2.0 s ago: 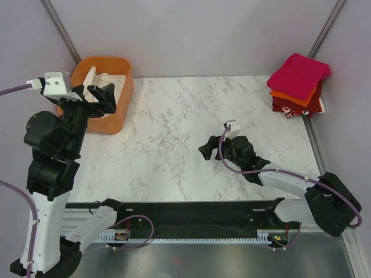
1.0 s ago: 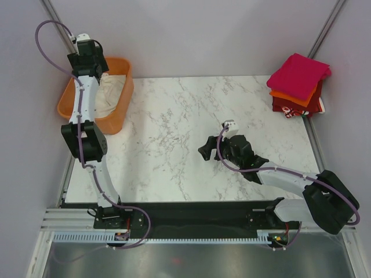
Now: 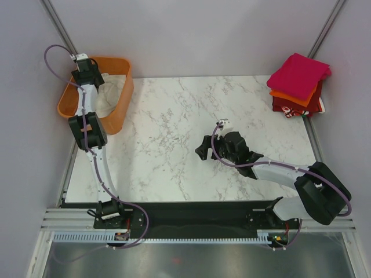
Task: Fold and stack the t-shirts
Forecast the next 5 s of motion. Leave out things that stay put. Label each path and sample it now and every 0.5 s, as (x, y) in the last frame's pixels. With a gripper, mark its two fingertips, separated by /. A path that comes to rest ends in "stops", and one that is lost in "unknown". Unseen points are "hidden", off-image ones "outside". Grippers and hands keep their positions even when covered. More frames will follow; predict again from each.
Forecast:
cream t-shirt: (103, 94) (103, 94) (103, 94) (101, 94) (101, 93) (142, 104) (192, 117) (203, 136) stops
robot's left gripper: (85, 86)/(98, 81) (87, 73)/(101, 69) (80, 73)/(95, 69) (85, 90)/(96, 87) (91, 83)/(91, 83) (142, 9)/(142, 9) (133, 74)/(158, 80) (140, 118)/(161, 121) (166, 154)/(183, 157) (181, 170)/(199, 175) (191, 168)/(205, 171)
robot's right gripper: (196, 150)/(211, 147) (196, 151)/(210, 147) (195, 150)/(210, 147) (195, 150)/(210, 147) (195, 151)/(210, 147) (195, 150)/(210, 147) (219, 131)/(238, 130) (223, 143)/(243, 143) (237, 158)/(254, 162) (241, 155)/(246, 156) (240, 154)/(240, 154)

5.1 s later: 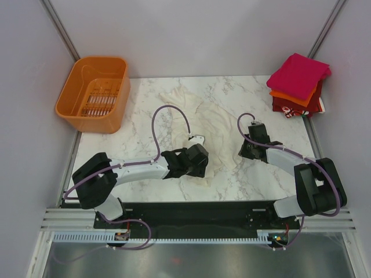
cream t-shirt: (203, 136) (203, 136) (203, 136) (203, 136) (203, 136) (203, 136) (203, 136) (203, 132) (216, 132) (218, 142) (221, 153)
robot's left gripper: (193, 168)/(204, 171) (197, 170)/(202, 171) (194, 170)/(203, 173) (198, 170)/(205, 171) (194, 169)/(204, 171) (200, 172)/(205, 174) (199, 172)/(199, 172) (195, 154)/(195, 154) (128, 121)/(128, 121) (92, 119)/(92, 119) (108, 114)/(108, 114)
robot's right gripper: (240, 154)/(240, 154) (240, 154)/(240, 154) (240, 154)/(240, 154) (240, 154)/(240, 154) (240, 154)/(240, 154) (240, 154)/(240, 154) (240, 154)/(240, 154) (241, 148)/(241, 148) (275, 98)/(275, 98) (310, 88)/(310, 88) outside

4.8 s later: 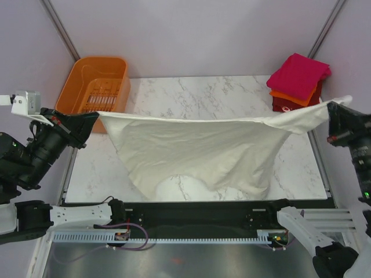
cream t-shirt: (204, 149) (246, 157) (198, 146) (201, 149) stops
robot's left gripper: (99, 112)/(99, 112) (109, 102)/(109, 102) (122, 77)/(122, 77) (125, 85)/(144, 82) (125, 119)/(145, 118) (123, 144)/(142, 144) (118, 146)/(138, 145) (118, 147)/(137, 145) (120, 147)/(139, 145) (134, 155)/(153, 156) (131, 154)/(151, 154)
robot's right gripper: (333, 100)/(333, 100) outside (246, 67)/(249, 67) (245, 79)/(264, 84) (228, 93)/(239, 97) (223, 102)/(231, 105) (225, 104)/(227, 105) (207, 79)/(218, 84) (202, 96)/(216, 100) (241, 118)/(258, 127) (229, 188)/(246, 192)

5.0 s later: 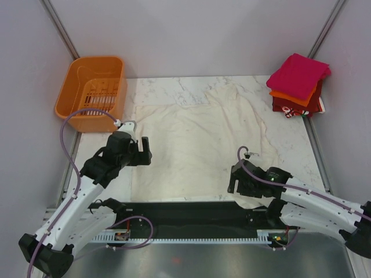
cream t-shirt: (203, 149) (203, 149) (203, 149) (203, 149) (204, 148) (204, 148) (204, 148) (204, 148) (204, 148) (204, 148) (205, 140)
robot's left gripper: (131, 154)/(151, 154) (128, 152)/(148, 152) (128, 152)/(147, 152) (128, 152)/(148, 152) (128, 155)/(147, 151) (136, 186)/(153, 175) (136, 203)/(154, 193) (135, 201)/(151, 192) (144, 192)/(144, 192) (147, 188)/(147, 188) (144, 166)/(144, 166)
robot's right gripper: (228, 190)/(246, 193) (238, 197)/(252, 199) (235, 208)/(247, 209) (241, 207)/(242, 207) (235, 196)/(235, 196) (226, 182)/(226, 182) (226, 182)/(226, 182) (224, 182)/(224, 182) (226, 185)/(226, 185) (233, 195)/(233, 195) (220, 159)/(220, 159)

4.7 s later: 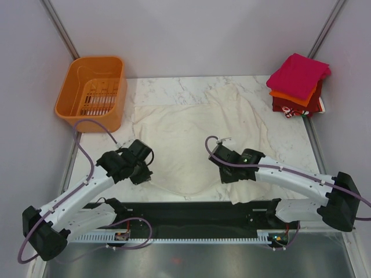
cream t-shirt: (204, 145) (205, 136) (205, 131) stops
robot's left gripper: (149, 178)/(149, 178) (138, 157)/(138, 157) (143, 145)/(143, 145) (144, 135)/(144, 135) (133, 125)/(148, 123) (132, 160)/(142, 157) (136, 160)/(145, 157) (141, 156)/(141, 156) (135, 153)/(135, 153) (135, 160)/(135, 160) (136, 160)/(136, 160)
robot's right gripper: (225, 179)/(225, 179) (226, 152)/(226, 152) (234, 139)/(234, 139) (232, 124)/(232, 124) (227, 116)/(243, 111) (232, 129)/(251, 128) (230, 138)/(249, 138) (231, 142)/(250, 141) (236, 144)/(255, 143) (257, 153)/(273, 162) (252, 148)/(263, 154)

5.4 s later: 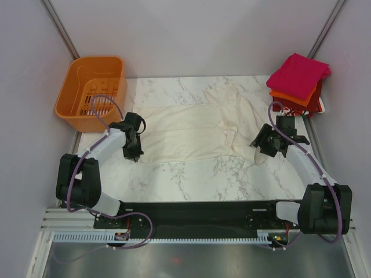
cream t-shirt: (203, 129) (203, 129) (204, 127) (205, 127) (205, 127) (205, 126) (206, 128) (206, 140) (204, 146) stops
robot's left gripper: (136, 160)/(136, 160) (136, 160)/(136, 160) (136, 161)/(136, 161) (136, 161)/(136, 161) (136, 160)/(136, 160) (134, 158)/(134, 158) (132, 157)/(132, 157) (133, 172)/(133, 172) (121, 179)/(140, 170) (124, 167)/(143, 160) (127, 165)/(145, 158)
robot's right gripper: (251, 145)/(260, 150) (251, 155)/(251, 155) (261, 131)/(261, 131) (261, 124)/(273, 129) (270, 125)/(286, 136) (263, 148)/(270, 152) (279, 143)/(279, 143) (276, 156)/(278, 159) (265, 137)/(279, 148) (238, 143)/(248, 147) (241, 148)/(245, 149)

